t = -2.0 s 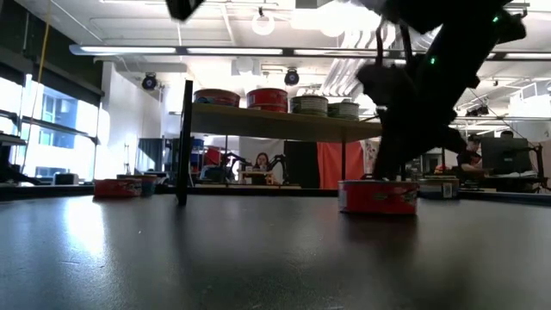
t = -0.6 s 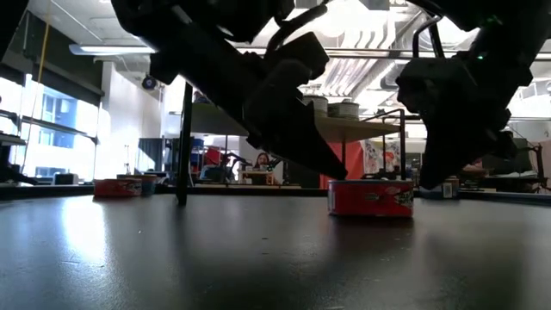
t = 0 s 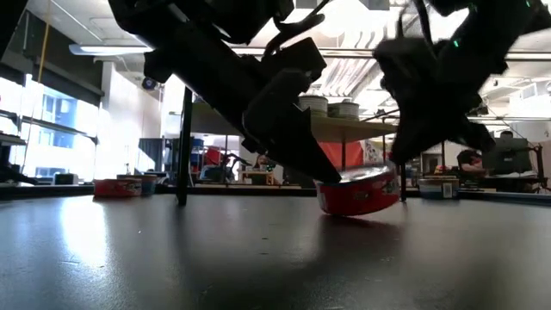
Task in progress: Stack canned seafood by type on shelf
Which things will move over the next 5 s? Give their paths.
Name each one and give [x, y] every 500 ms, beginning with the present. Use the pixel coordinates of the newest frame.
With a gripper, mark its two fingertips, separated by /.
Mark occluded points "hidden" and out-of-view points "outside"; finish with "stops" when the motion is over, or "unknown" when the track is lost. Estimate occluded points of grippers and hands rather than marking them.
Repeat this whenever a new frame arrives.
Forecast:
red seafood can: [358, 190] [337, 173] [339, 173] [335, 174] [337, 173] [349, 144] [364, 108] [368, 79] [324, 79] [281, 79] [262, 80]
left gripper: [336, 183]/[341, 179] [315, 191]/[321, 186] [256, 127]/[263, 120] [198, 41]/[203, 35] [167, 17]/[172, 12] [164, 12]/[169, 8] [167, 12]/[172, 8] [169, 12]/[174, 8] outside outside outside
right gripper: [391, 160]/[397, 165] [353, 100]/[360, 104] [320, 10]/[325, 12] outside [306, 112]/[355, 129] [324, 113]/[368, 120] [351, 91]/[381, 93] [364, 72]/[382, 72] [323, 69]/[335, 78] [281, 67]/[288, 84] [265, 65]/[269, 87]

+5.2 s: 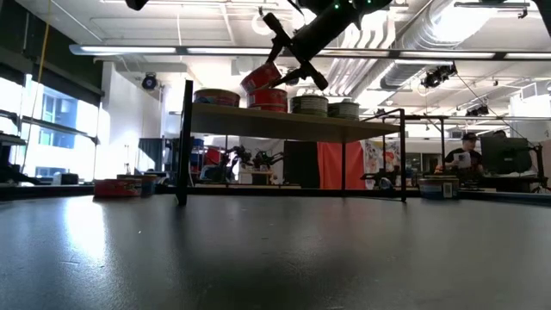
right gripper: [265, 65]/[269, 88] [265, 65]/[269, 87] [266, 69]/[279, 91] [266, 71]/[284, 90] [288, 64]/[306, 82] [326, 54]/[341, 71] outside outside outside outside [346, 145]/[351, 149]

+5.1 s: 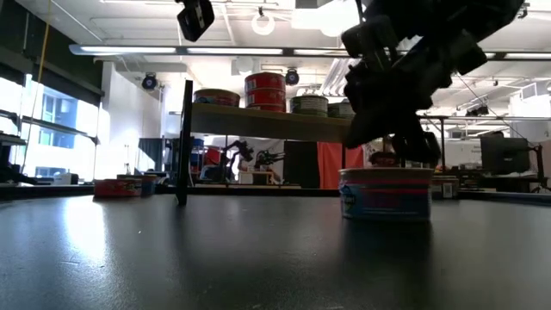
blue and white tuna can: [386, 195] [386, 195] [386, 195] [379, 195] [368, 195] [340, 169] [369, 171] [373, 171] [370, 171] [369, 171] [286, 78]
left gripper: outside [319, 59]/[326, 52] [344, 104]/[351, 97] [354, 146]/[360, 140] [346, 171]/[352, 168] [308, 162]/[316, 158] [289, 165]/[296, 159] [248, 81]/[255, 75] [220, 18]/[227, 12] outside outside
right gripper: [346, 145]/[351, 149] [360, 45]/[366, 51] [436, 118]/[444, 124] [454, 181]/[462, 187] [413, 181]/[418, 187] [370, 131]/[376, 136] [338, 52]/[345, 56] [368, 31]/[357, 22] [394, 59]/[372, 44] [390, 138]/[375, 132] [300, 66]/[298, 64]

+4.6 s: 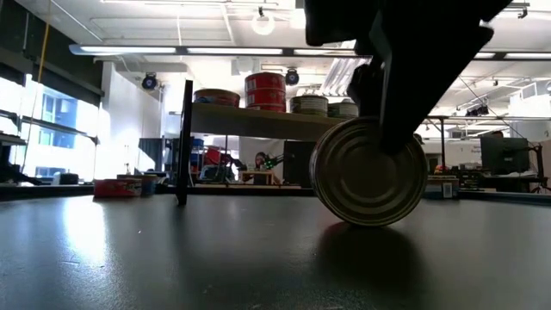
blue and white tuna can: [368, 171] [266, 55] [222, 24] [216, 48] [211, 73] [220, 79] stops
right gripper: [389, 154]/[376, 150] [277, 44]/[278, 43] [230, 20]/[234, 14] [225, 53]/[228, 37] [221, 86]/[221, 60] [230, 93]/[229, 66] [225, 90]/[225, 64] [222, 86]/[221, 62] [219, 82]/[218, 60] [216, 78]/[215, 59] [253, 65]/[257, 31]

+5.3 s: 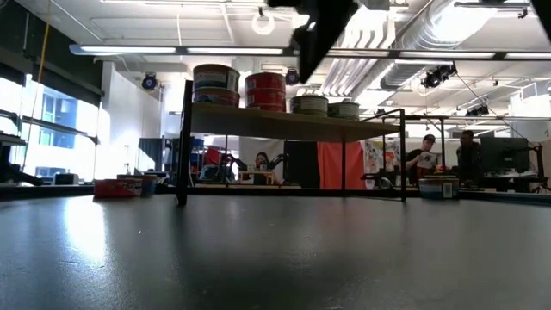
red seafood can: [265, 83] [265, 83] [265, 83] [265, 83] [265, 83] [265, 83] [264, 82] [262, 82] [250, 80] [237, 77] [231, 74]
blue and white tuna can: [216, 78] [216, 78] [216, 78] [216, 78] [216, 78] [216, 78] [214, 78] [212, 78] [198, 76] [181, 75] [173, 74]
blue and white tuna can: [439, 188] [439, 188] [439, 188] [439, 188] [439, 188] [439, 188] [447, 188] [458, 189] [464, 190] [468, 190] [483, 191]
wooden shelf with black frame: [291, 142] [291, 142] [291, 142] [291, 142] [291, 142] [291, 142] [290, 142] [289, 142] [275, 141] [257, 140] [249, 139]
right gripper: [303, 84]/[291, 50] [416, 105]/[403, 80] [456, 133]/[443, 125] [448, 138]/[442, 136] [440, 154]/[437, 153] [436, 174]/[431, 173] [442, 179]/[438, 178] [451, 180]/[447, 179] [456, 180]/[452, 179] [461, 180]/[457, 179] [478, 180]/[473, 179]

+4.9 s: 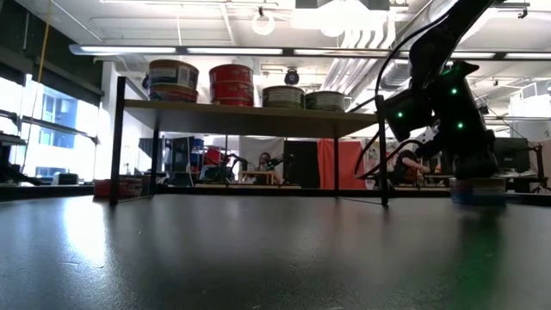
blue and white tuna can: [478, 191] [503, 192] [534, 194] [497, 197] [440, 199] [403, 200] [372, 201] [363, 201] [341, 198] [315, 178] [295, 163]
left gripper: outside outside outside outside outside outside [329, 100]/[340, 94] [306, 156]/[317, 150] [291, 160]/[302, 154] [268, 158]/[280, 150] [247, 161]/[260, 152]
right gripper: [472, 180]/[467, 179] [504, 179]/[498, 178] [540, 177]/[537, 176] [481, 169]/[477, 167] [412, 163]/[403, 160] outside outside [473, 200]/[460, 189] [424, 195]/[414, 186] [382, 156]/[372, 146] [346, 113]/[336, 104]

